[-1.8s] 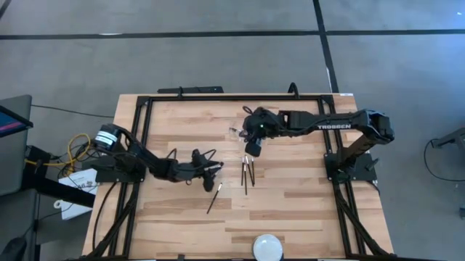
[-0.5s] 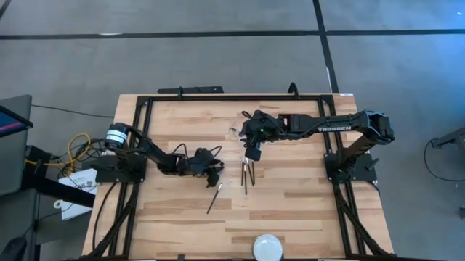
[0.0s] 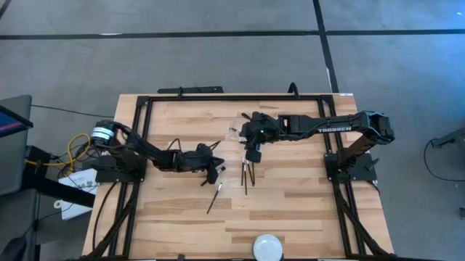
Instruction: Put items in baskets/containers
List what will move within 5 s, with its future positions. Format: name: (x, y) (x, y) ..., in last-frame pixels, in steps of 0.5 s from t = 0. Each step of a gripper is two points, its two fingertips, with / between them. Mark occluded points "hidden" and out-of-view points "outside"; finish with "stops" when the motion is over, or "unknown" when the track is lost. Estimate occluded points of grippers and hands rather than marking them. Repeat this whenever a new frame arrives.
makeup brush with purple bristles: (213, 176) (213, 176) (213, 176) (213, 175) (213, 164) (212, 146) (218, 150) (219, 150) (220, 150) (224, 147) (224, 147)
robot's left gripper: (224, 161)/(224, 161) (218, 166)/(219, 169) (218, 166)/(221, 173) (221, 168)/(223, 172) (221, 160)/(221, 161) (214, 144)/(214, 145) (221, 148)/(221, 149) (221, 148)/(221, 149) (222, 149)/(222, 150) (225, 144)/(225, 145) (225, 144)/(226, 146)
robot's right gripper: (239, 144)/(240, 138) (239, 154)/(239, 148) (239, 150)/(239, 144) (238, 147)/(239, 141) (238, 153)/(237, 147) (242, 160)/(240, 153) (221, 157)/(220, 150) (216, 156)/(215, 150) (215, 154)/(214, 147) stops

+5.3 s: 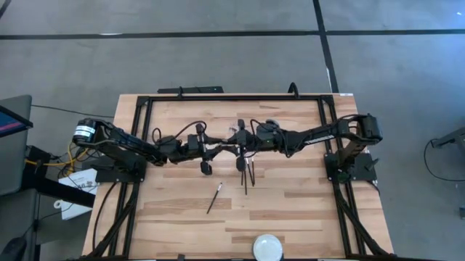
makeup brush with purple bristles: (225, 147) (243, 130) (262, 128) stops
thin black brush with dark tip: (214, 198) (214, 198) (214, 198) (214, 198) (214, 198) (214, 198) (214, 198) (214, 197) (215, 189) (217, 176) (219, 172)
robot's left gripper: (226, 140)/(227, 146) (223, 133)/(227, 142) (224, 135)/(227, 143) (226, 139)/(228, 147) (219, 170)/(221, 176) (221, 187)/(223, 192) (219, 185)/(221, 190) (218, 184)/(221, 190) (218, 180)/(218, 180) (221, 168)/(221, 169) (222, 165)/(222, 166)
robot's right gripper: (218, 145)/(218, 143) (242, 128)/(243, 126) (260, 127)/(261, 126) (260, 131)/(262, 129) (256, 135)/(260, 129) (253, 134)/(256, 127) (251, 139)/(253, 132) (251, 139)/(253, 132) (251, 139)/(253, 132) (236, 162)/(236, 156) (231, 164)/(232, 160)

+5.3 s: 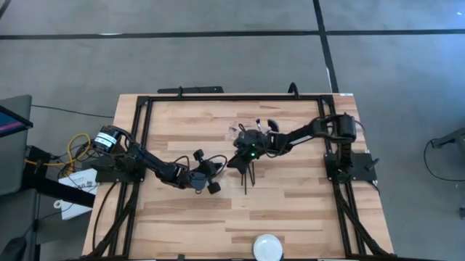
thin black brush with dark tip: (220, 169) (221, 169) (222, 169) (222, 169) (222, 169) (226, 157) (234, 142) (242, 131) stops
robot's left gripper: (222, 164)/(223, 165) (223, 164)/(223, 165) (224, 164)/(224, 165) (223, 164)/(223, 164) (223, 165)/(223, 165) (222, 160)/(222, 160) (219, 152)/(219, 153) (222, 152)/(222, 152) (222, 153)/(222, 153) (221, 157)/(221, 157) (219, 159)/(220, 161)
robot's right gripper: (226, 167)/(227, 164) (223, 165)/(224, 163) (222, 167)/(223, 166) (222, 167)/(223, 165) (223, 166)/(223, 165) (228, 159)/(228, 158) (253, 122)/(253, 122) (247, 127)/(247, 127) (243, 126)/(244, 122) (253, 143)/(255, 136) (254, 158)/(257, 154)

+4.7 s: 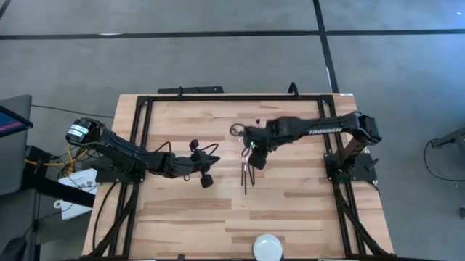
short thin black brush: (254, 171) (256, 170) (258, 169) (259, 168) (258, 167) (262, 167) stops
robot's left gripper: (220, 158)/(220, 158) (218, 159)/(219, 162) (218, 158)/(219, 162) (219, 160)/(220, 164) (225, 167)/(226, 171) (226, 164)/(228, 171) (227, 164)/(229, 170) (228, 163)/(229, 169) (228, 162)/(230, 168) (228, 160)/(230, 166) (228, 156)/(231, 161)
robot's right gripper: (256, 151)/(259, 145) (251, 160)/(254, 156) (251, 162)/(253, 159) (253, 162)/(254, 162) (241, 156)/(241, 156) (264, 160)/(265, 159) (272, 158)/(274, 156) (263, 168)/(265, 164) (262, 168)/(266, 163) (261, 166)/(264, 162) (255, 163)/(258, 159)

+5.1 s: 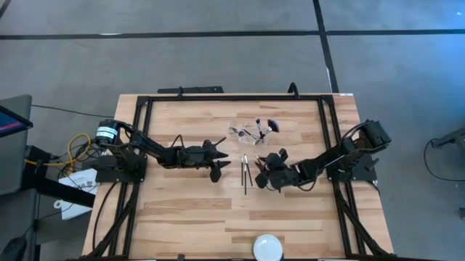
short thin black brush: (263, 167) (262, 166) (260, 167) (259, 169) (249, 165) (245, 166) (243, 162) (245, 148) (246, 134) (243, 132) (242, 132)
robot's left gripper: (228, 157)/(231, 163) (229, 161)/(231, 167) (230, 160)/(231, 167) (230, 168)/(231, 175) (231, 165)/(231, 171) (236, 157)/(236, 164) (236, 156)/(236, 162) (236, 158)/(236, 158) (247, 133)/(247, 134) (242, 130)/(242, 131) (242, 126)/(243, 130)
robot's right gripper: (255, 163)/(258, 159) (261, 171)/(264, 167) (263, 170)/(266, 167) (260, 171)/(260, 171) (249, 165)/(249, 165) (243, 165)/(243, 165) (242, 167)/(242, 167) (242, 167)/(244, 163) (272, 151)/(276, 146) stops

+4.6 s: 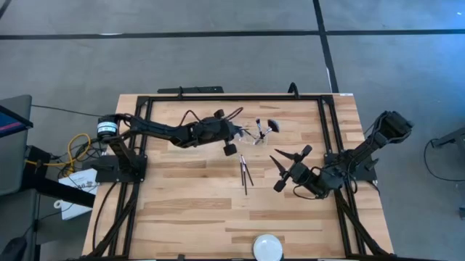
robot's left gripper: (241, 128)/(241, 129) (242, 128)/(243, 132) (233, 131)/(235, 136) (213, 141)/(215, 146) (210, 142)/(211, 147) (211, 142)/(212, 147) (211, 142)/(213, 146) (211, 142)/(213, 146) (211, 142)/(213, 146) (222, 165)/(221, 171) (231, 169)/(231, 174)
robot's right gripper: (270, 155)/(274, 150) (267, 153)/(271, 148) (250, 159)/(253, 154) (243, 167)/(246, 163) (247, 170)/(250, 167) (247, 169)/(250, 165) (247, 170)/(251, 166) (250, 171)/(253, 167) (253, 170)/(255, 168) (248, 172)/(249, 172) (240, 164)/(240, 164)

